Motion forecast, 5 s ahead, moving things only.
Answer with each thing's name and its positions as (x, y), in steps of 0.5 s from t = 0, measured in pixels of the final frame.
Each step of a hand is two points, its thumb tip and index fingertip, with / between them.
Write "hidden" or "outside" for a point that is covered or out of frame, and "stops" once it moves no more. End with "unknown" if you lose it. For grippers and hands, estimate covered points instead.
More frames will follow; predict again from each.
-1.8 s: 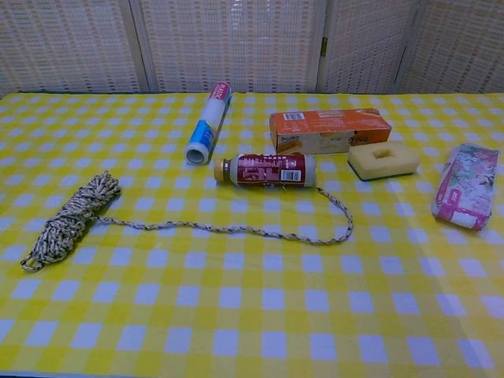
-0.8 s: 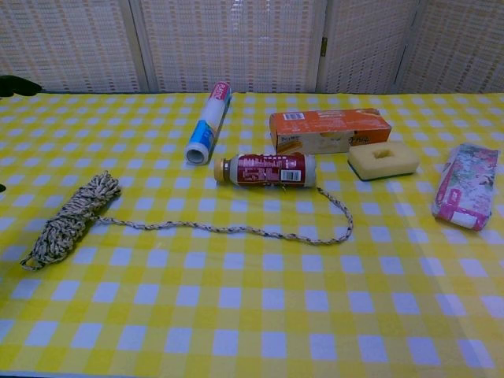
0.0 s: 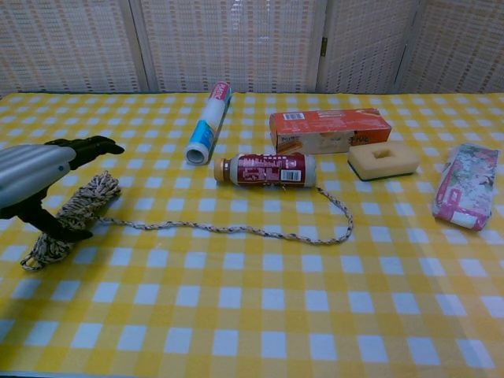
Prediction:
speckled rope bundle: (85, 218) (83, 217) (71, 211) (71, 211) (74, 213) (83, 204) (97, 198) (93, 195) (89, 196) stops
left robot hand: (91, 235)/(123, 151) (80, 245)/(104, 169) (46, 235)/(62, 172) (54, 235)/(63, 200) (60, 230)/(61, 207) (73, 219)/(68, 198) (87, 217)/(83, 193) (82, 214)/(79, 189) (78, 215)/(75, 190) stops
right robot hand: outside outside outside outside outside outside outside (393, 210)/(369, 195) (368, 224)/(348, 211) (352, 232)/(337, 222) (342, 237)/(334, 231)

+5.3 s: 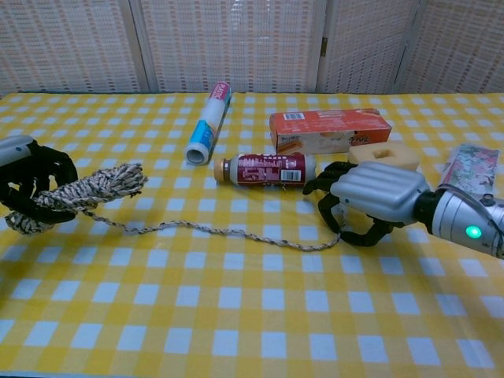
speckled rope bundle: (84, 197) (88, 191) (146, 180) (214, 180) (234, 134) (194, 57) (157, 38) (154, 79) (169, 118) (204, 141) (225, 118)
left robot hand: (75, 216)/(72, 192) (78, 209)/(75, 186) (134, 200)/(131, 174) (198, 205)/(198, 173) (218, 163)/(215, 125) (187, 79)/(175, 47) (155, 50)/(140, 30) (149, 99)/(134, 67) (164, 139)/(154, 105) (193, 165)/(188, 127) (208, 148)/(207, 105)
right robot hand: (341, 235)/(338, 232) (339, 229)/(336, 225) (284, 173)/(283, 167) (262, 111)/(260, 104) (308, 129)/(307, 123) (337, 190)/(334, 185) (347, 225)/(344, 220) (331, 184)/(329, 179) (270, 115)/(268, 109) (242, 95)/(240, 88) (265, 88)/(264, 82)

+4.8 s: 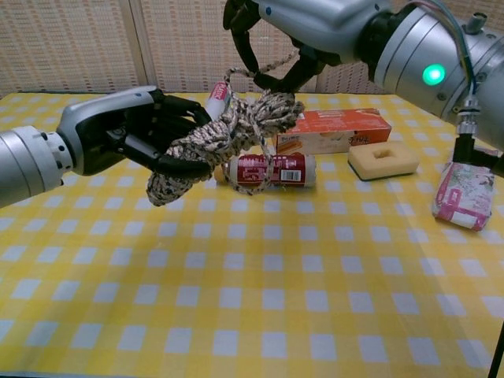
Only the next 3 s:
speckled rope bundle: (228, 142) (219, 81) (193, 49) (168, 27) (150, 37) (133, 45) (124, 41)
left robot hand: (210, 169)/(209, 128) (204, 115)/(204, 71) (185, 67)/(177, 33) (162, 39)/(147, 11) (140, 51)/(128, 18) (120, 61)/(112, 22) (111, 57)/(102, 16)
right robot hand: (256, 79)/(254, 72) (278, 102)/(277, 96) (291, 136)/(289, 130) (297, 157)/(296, 151) (348, 146)/(319, 99) (384, 135)/(336, 57) outside

